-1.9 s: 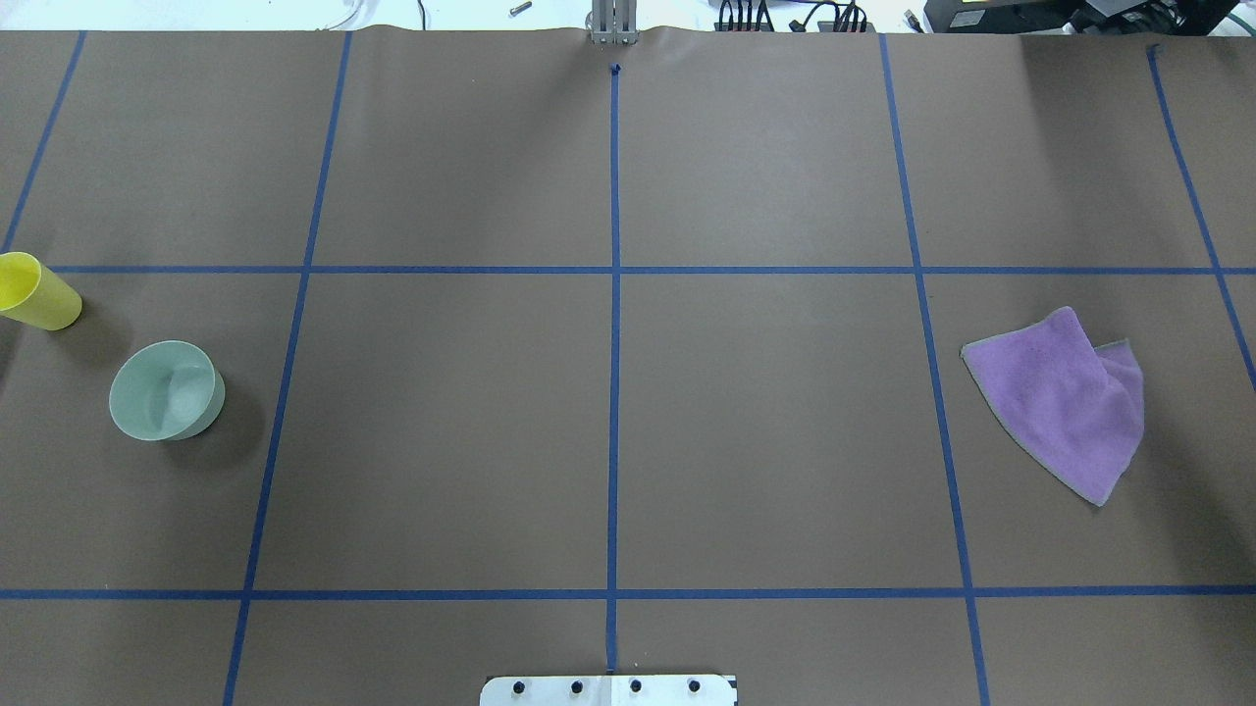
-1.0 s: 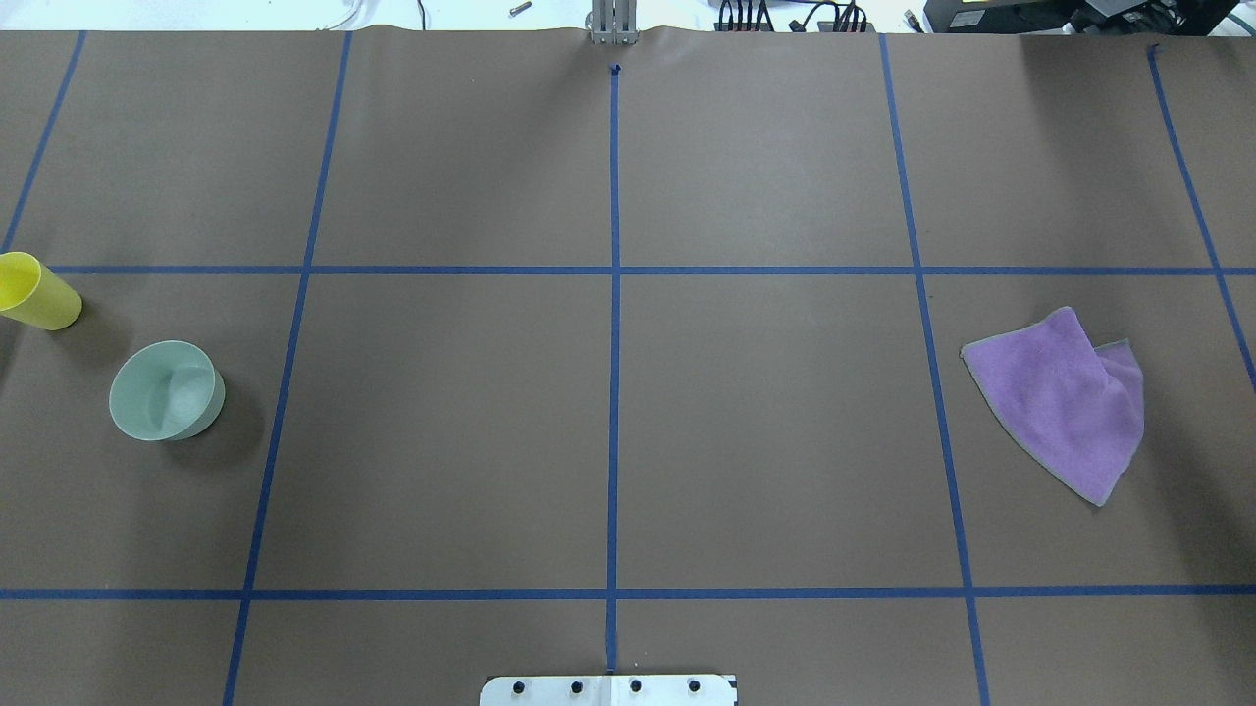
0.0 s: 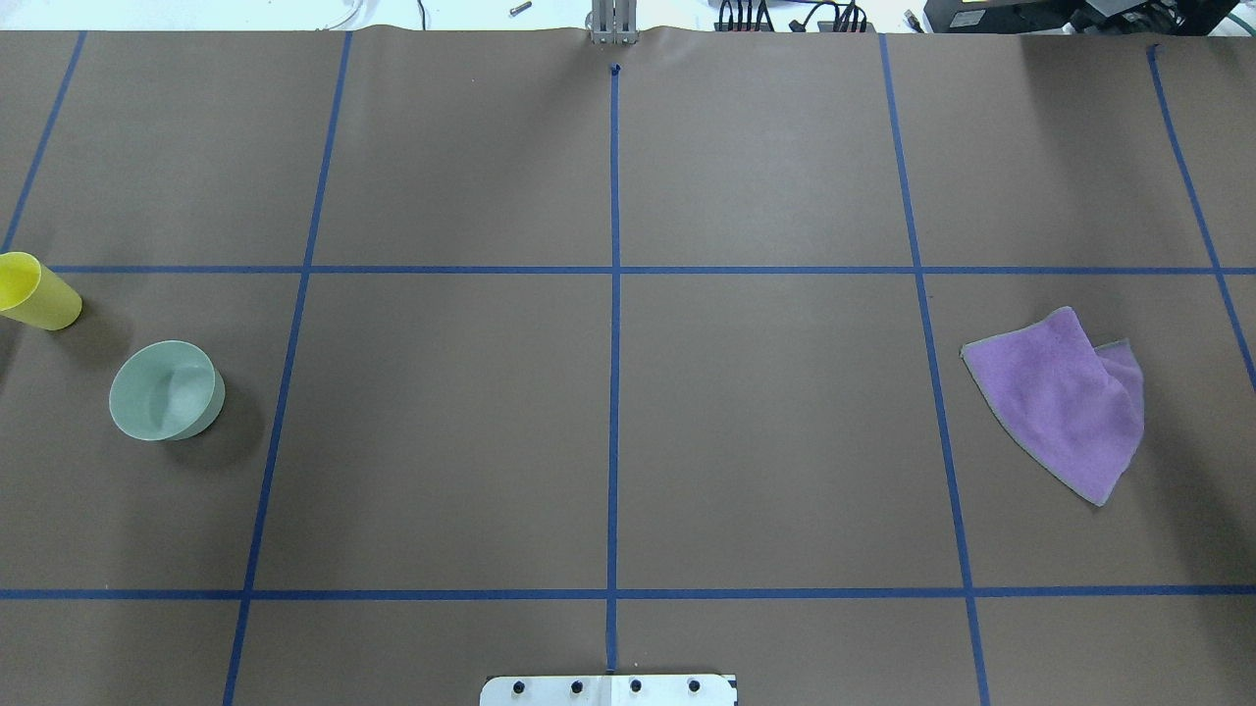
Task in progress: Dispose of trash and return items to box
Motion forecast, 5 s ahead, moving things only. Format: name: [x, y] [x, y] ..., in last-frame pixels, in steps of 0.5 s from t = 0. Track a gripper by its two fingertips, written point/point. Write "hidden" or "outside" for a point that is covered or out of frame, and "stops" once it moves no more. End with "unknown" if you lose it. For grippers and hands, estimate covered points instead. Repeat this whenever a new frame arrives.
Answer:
yellow cup: [35, 290] [35, 290] [35, 290] [35, 290] [35, 290] [35, 290] [35, 290] [44, 275] [18, 249] hidden hidden

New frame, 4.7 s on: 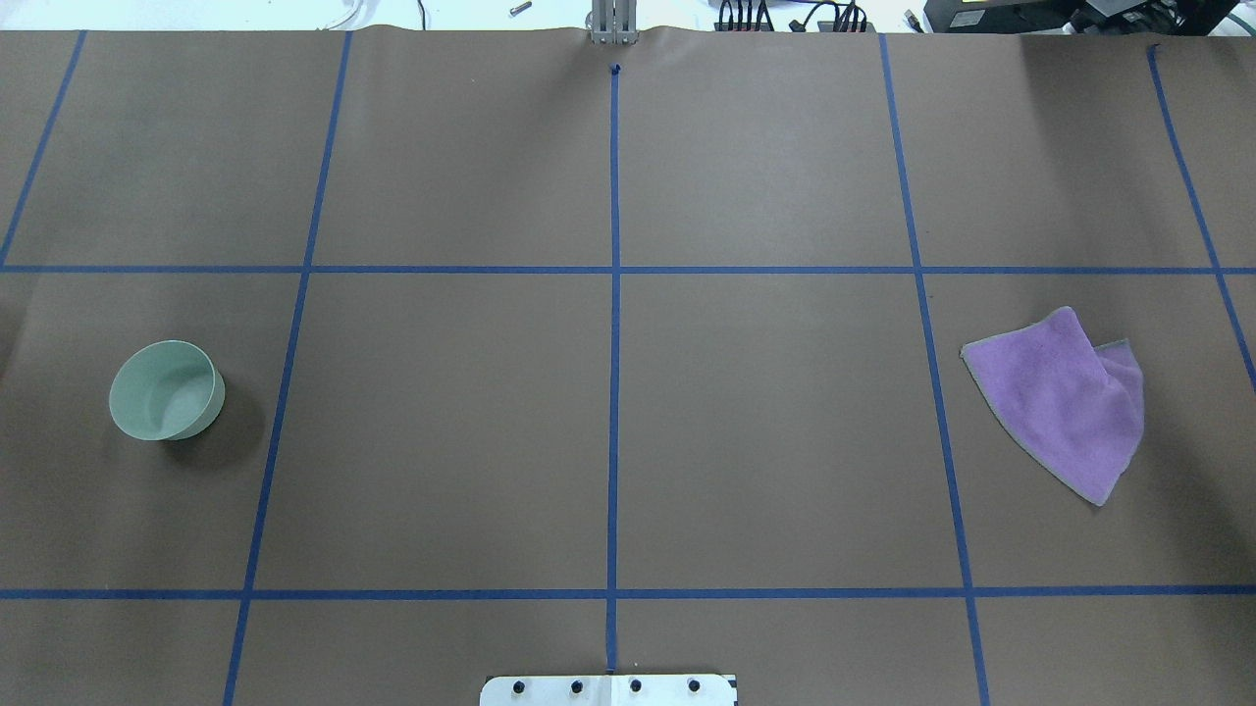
pale green bowl: [167, 390] [167, 390] [167, 390] [167, 390] [167, 390] [167, 390] [167, 390] [167, 390] [167, 390] [160, 373] [151, 351]
left gripper: outside outside outside outside outside outside outside [81, 310]/[26, 310] [157, 369]/[90, 371] [136, 365]/[97, 364] [112, 353]/[91, 351]

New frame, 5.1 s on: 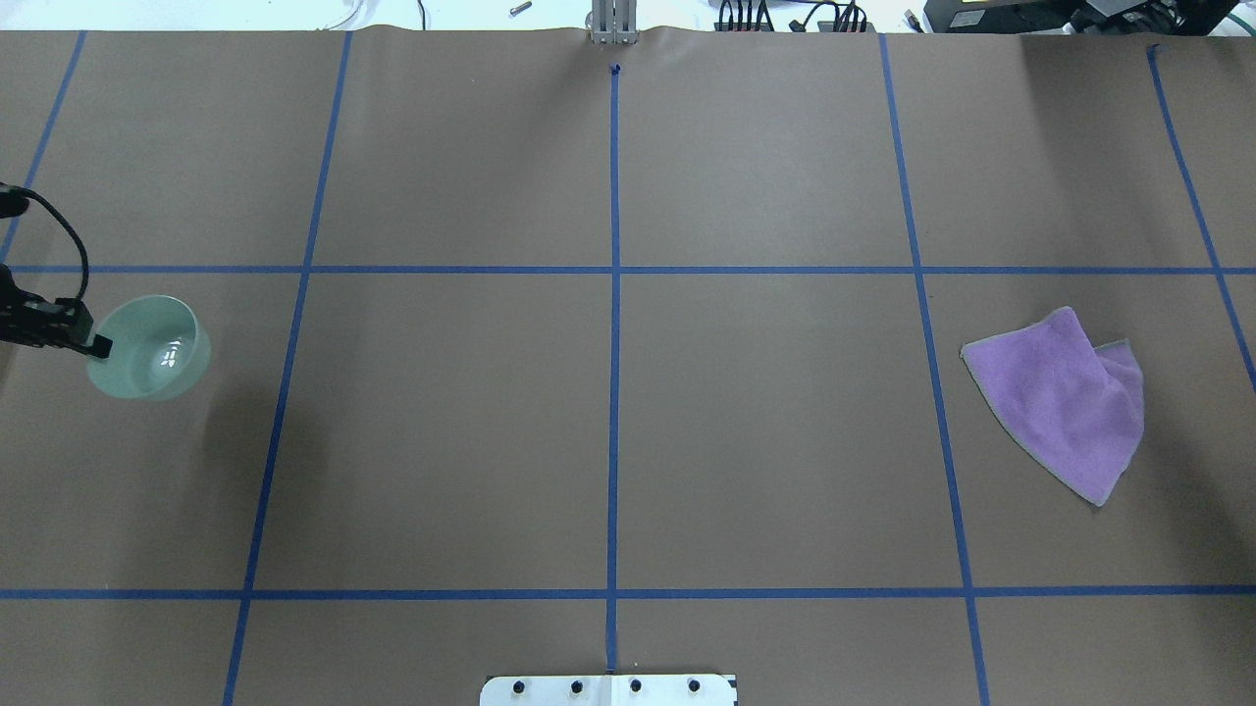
right gripper: outside outside outside outside outside outside outside [1140, 320]/[1215, 322] [1083, 347]/[1141, 348] [1074, 357]/[1095, 358] [1103, 337]/[1111, 339]

